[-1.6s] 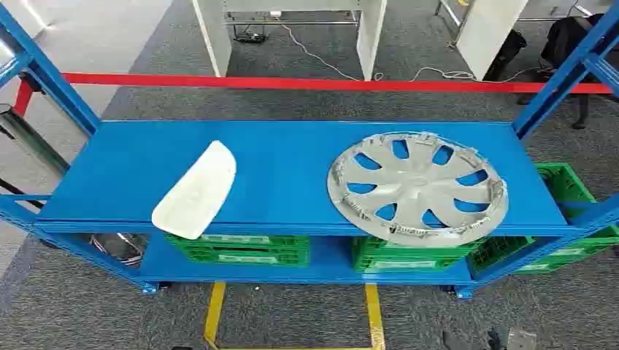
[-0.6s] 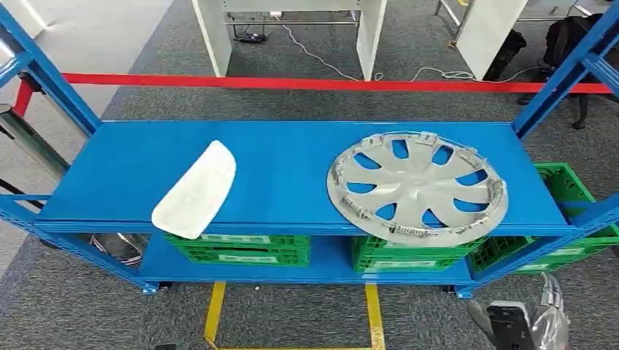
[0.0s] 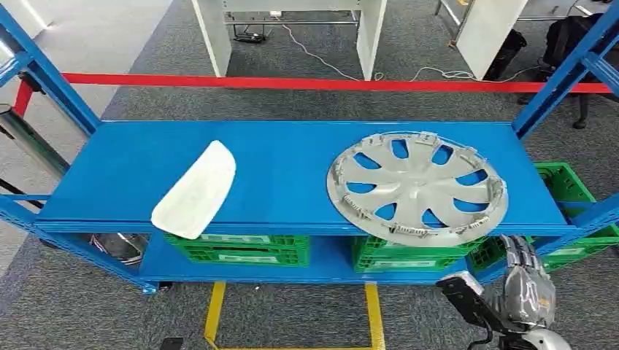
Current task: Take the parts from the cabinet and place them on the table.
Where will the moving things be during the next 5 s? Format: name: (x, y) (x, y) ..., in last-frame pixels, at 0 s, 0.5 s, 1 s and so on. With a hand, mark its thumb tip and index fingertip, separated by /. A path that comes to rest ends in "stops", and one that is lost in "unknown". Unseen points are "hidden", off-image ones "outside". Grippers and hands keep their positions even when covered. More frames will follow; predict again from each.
gray plastic wheel cover: (418, 188) (418, 188) (418, 188) (418, 187) (420, 186) (421, 184) (443, 191) (411, 210) (385, 213) (364, 209) (342, 205)
right robot hand: (462, 276)/(504, 235) (444, 261)/(473, 222) (426, 247)/(442, 209) (411, 235)/(417, 201) (412, 235)/(413, 208) (413, 235)/(409, 215) (404, 243)/(399, 222) (385, 261)/(373, 230) (376, 282)/(379, 247) (368, 278)/(381, 245) (360, 274)/(383, 243)

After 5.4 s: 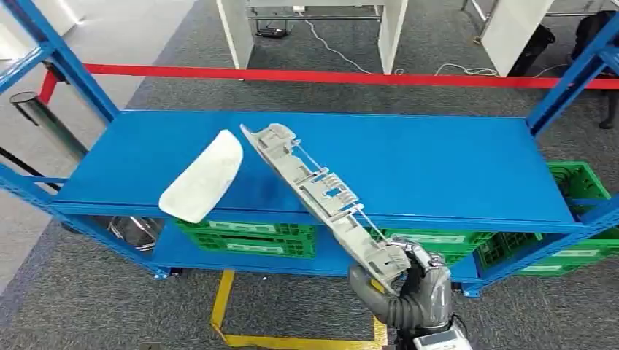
gray plastic wheel cover: (325, 202) (335, 208) (309, 212) (304, 214) (299, 217) (296, 215) (290, 212) (295, 213) (297, 211) (300, 209) (302, 207)
right robot hand: (354, 271)/(385, 242) (360, 273)/(389, 248) (343, 282)/(368, 248) (339, 276)/(364, 248) (335, 275)/(360, 248) (334, 275)/(360, 247) (327, 272)/(353, 243) (333, 271)/(359, 243) (334, 270)/(360, 241) (336, 268)/(362, 239) (337, 265)/(364, 238)
left robot hand: outside (167, 344)/(161, 333) (181, 326)/(146, 325) (163, 337)/(133, 340) outside outside outside outside outside outside outside

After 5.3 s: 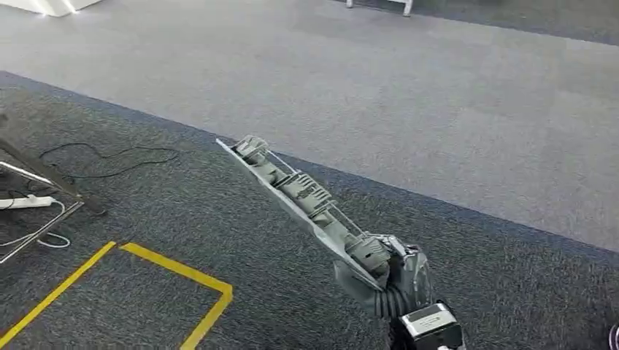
gray plastic wheel cover: (304, 206) (306, 206) (309, 205) (295, 212) (280, 219) (278, 224) (274, 227) (271, 228) (268, 231) (268, 233) (282, 229)
right robot hand: (338, 264)/(365, 237) (340, 264)/(367, 238) (342, 265)/(369, 238) (332, 270)/(356, 243) (322, 276)/(347, 247) (322, 281)/(346, 250) (319, 286)/(344, 252) (317, 289)/(342, 254) (315, 293)/(340, 257) (313, 293)/(339, 258) (322, 285)/(348, 253)

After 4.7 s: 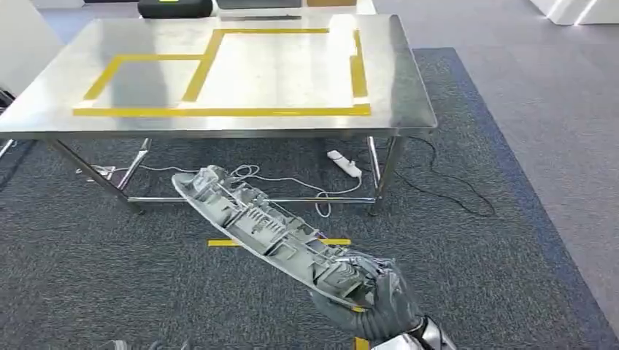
gray plastic wheel cover: (269, 233) (292, 224) (327, 204) (321, 201) (306, 203) (298, 205) (301, 203) (309, 199) (320, 191) (326, 170) (272, 194)
right robot hand: (313, 293)/(339, 257) (328, 280)/(355, 249) (357, 262)/(383, 233) (353, 260)/(380, 231) (342, 262)/(368, 233) (335, 263)/(362, 234) (338, 261)/(366, 232) (344, 258)/(372, 230) (352, 252)/(381, 225) (353, 239)/(389, 213) (288, 253)/(296, 215)
left robot hand: (187, 341)/(156, 342) outside outside outside outside outside outside outside outside outside (201, 347)/(172, 336)

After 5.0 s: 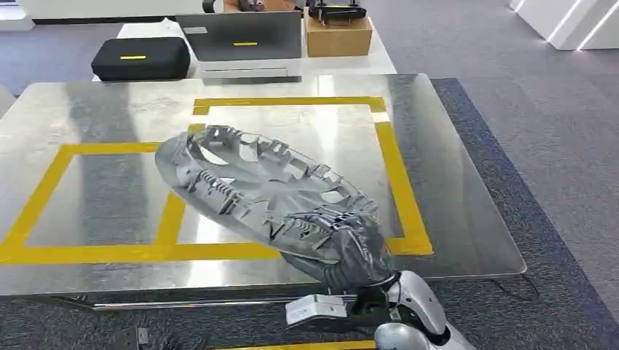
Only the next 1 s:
gray plastic wheel cover: (268, 195) (273, 197) (290, 174)
right robot hand: (283, 254)/(289, 216) (276, 251)/(263, 220) (289, 225)/(280, 196)
left robot hand: (201, 347)/(172, 336) (221, 332)/(189, 324) (225, 334)/(193, 328)

